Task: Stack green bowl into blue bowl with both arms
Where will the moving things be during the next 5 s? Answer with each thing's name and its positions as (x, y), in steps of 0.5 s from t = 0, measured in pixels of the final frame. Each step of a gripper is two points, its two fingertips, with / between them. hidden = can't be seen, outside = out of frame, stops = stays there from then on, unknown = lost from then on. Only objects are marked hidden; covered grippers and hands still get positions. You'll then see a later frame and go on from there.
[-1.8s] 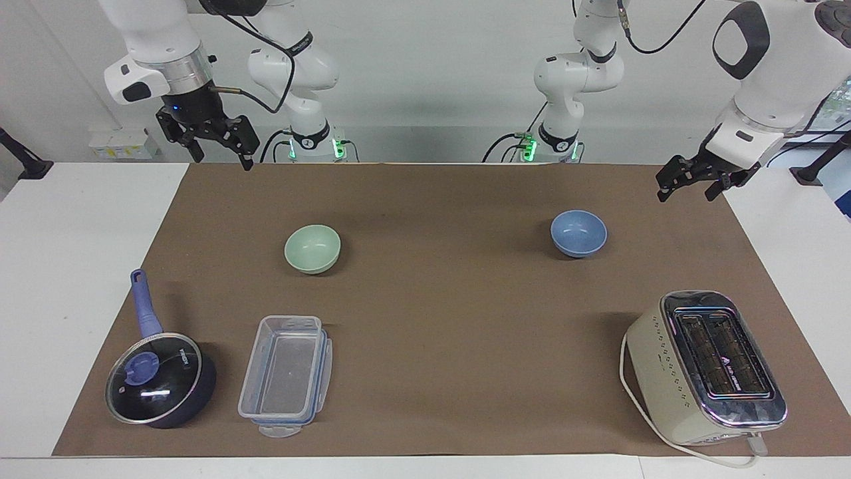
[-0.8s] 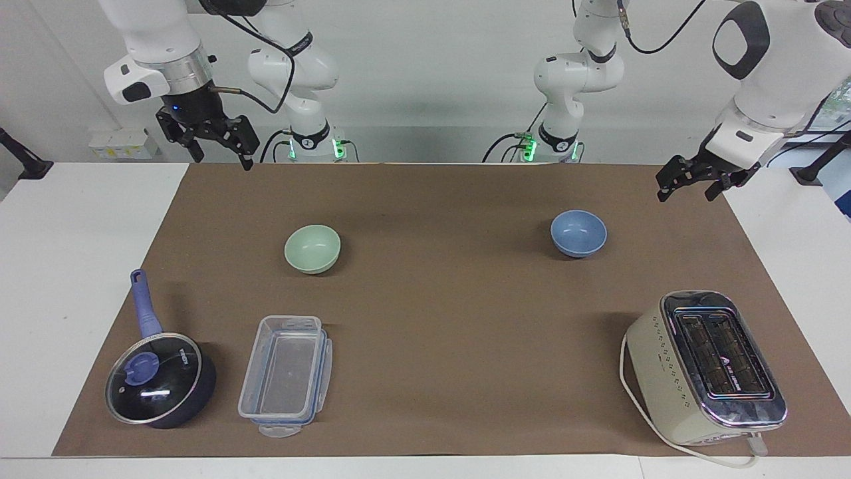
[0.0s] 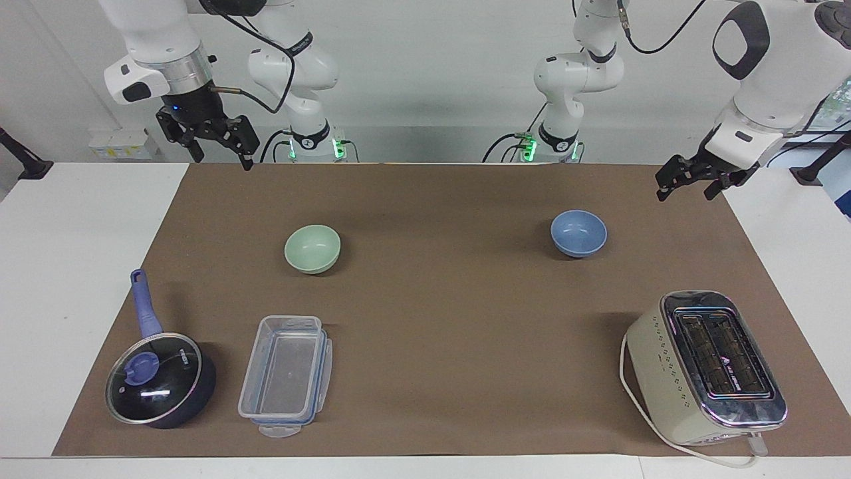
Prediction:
blue bowl: (578, 233) (578, 233) (578, 233) (578, 233) (578, 233) (577, 233) (576, 231) (570, 226) (539, 220) (493, 218) (463, 224)
robot's left gripper: (665, 196)/(710, 194) (648, 198)/(690, 196) (624, 208)/(662, 206) (601, 217)/(635, 216) (587, 223)/(619, 223) (586, 230)/(606, 230) (596, 232)/(597, 232) (605, 226)/(606, 226) (562, 224)/(563, 224) (511, 221)/(513, 221) (480, 229)/(482, 229)

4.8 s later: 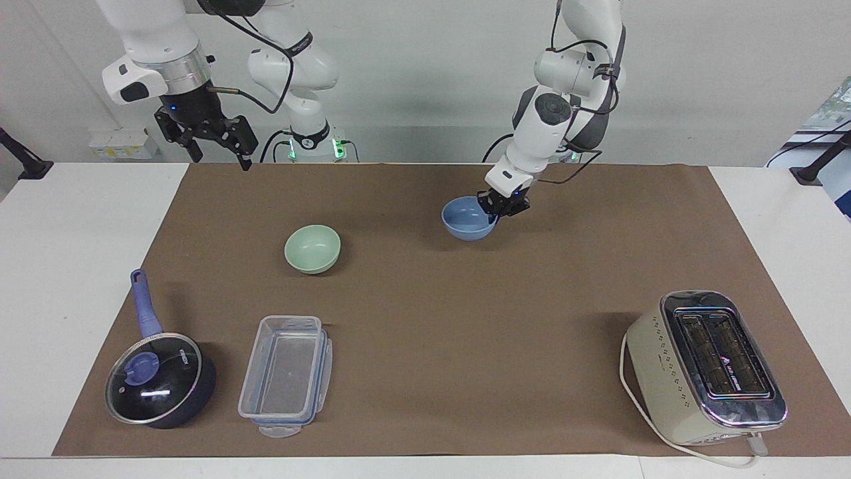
blue bowl: (469, 218) (456, 230) stops
robot's left gripper: (491, 224)/(492, 224) (474, 231)/(480, 231) (472, 232)/(504, 234) (525, 248)/(559, 246) (592, 234)/(633, 236) (633, 209)/(679, 210) (635, 205)/(682, 206) (635, 205)/(682, 206) (635, 205)/(682, 206) (635, 205)/(681, 206) (638, 190)/(685, 190)
robot's right gripper: (200, 158)/(246, 166) (200, 158)/(246, 166) (200, 158)/(246, 166) (200, 158)/(245, 166) (198, 162)/(244, 169) (202, 173)/(247, 179) (220, 214)/(262, 220) (254, 246)/(291, 249) (268, 254)/(303, 256) (273, 254)/(306, 254) (276, 254)/(308, 251)

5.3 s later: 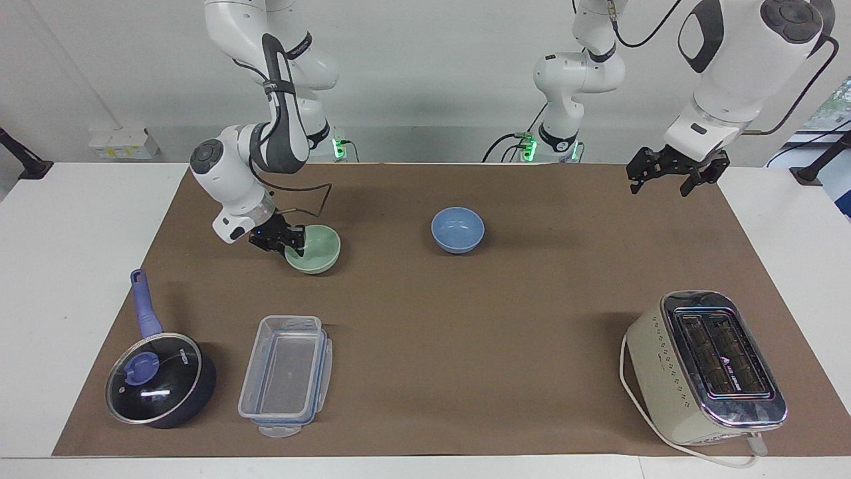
green bowl: (312, 249) (320, 250) (375, 230) (421, 216) (444, 211) (454, 216) (455, 220) stops
robot's right gripper: (286, 255)/(302, 254) (300, 255)/(301, 255) (350, 237)/(352, 237) (403, 216)/(404, 216) (420, 215)/(421, 215) (429, 220)/(430, 220) (430, 224)/(431, 224) (430, 225)/(432, 225) (428, 224)/(445, 222) (429, 222)/(447, 220) (360, 216)/(390, 215)

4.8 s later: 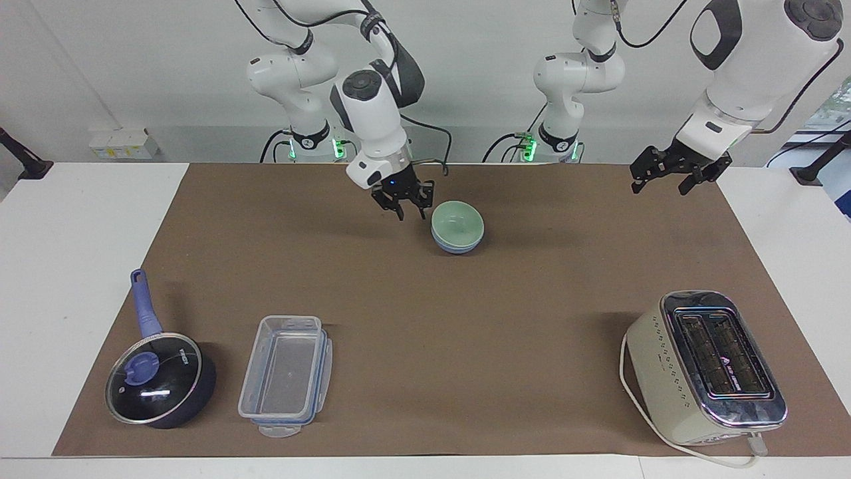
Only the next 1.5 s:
robot's right gripper: (402, 218)/(422, 216) (302, 212)/(339, 212) (218, 165)/(262, 170) (208, 164)/(255, 170)

